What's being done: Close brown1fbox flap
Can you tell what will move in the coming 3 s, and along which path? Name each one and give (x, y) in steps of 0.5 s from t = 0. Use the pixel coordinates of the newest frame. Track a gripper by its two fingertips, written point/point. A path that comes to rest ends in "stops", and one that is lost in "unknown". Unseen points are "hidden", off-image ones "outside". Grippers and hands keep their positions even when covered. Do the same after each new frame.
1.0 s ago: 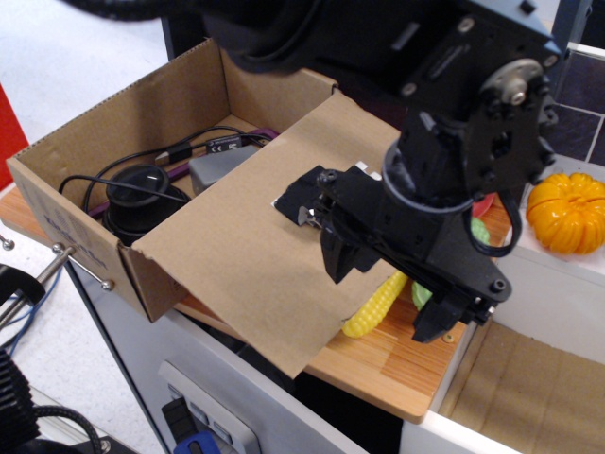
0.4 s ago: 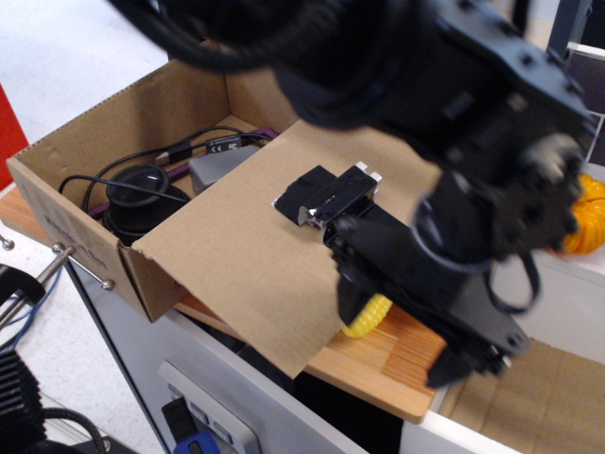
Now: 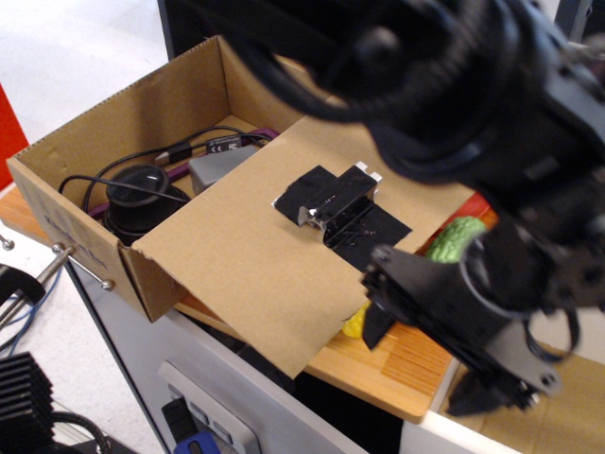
brown cardboard box flap: (302, 225) (302, 225) (302, 225) (303, 209) (297, 178) (250, 125) (187, 89)
black robot gripper: (370, 348)/(452, 413) (363, 369)/(431, 435) (328, 369)/(385, 439) (325, 334)/(368, 414) (302, 267)/(336, 360) (196, 157)/(216, 263) (62, 83)/(55, 172)

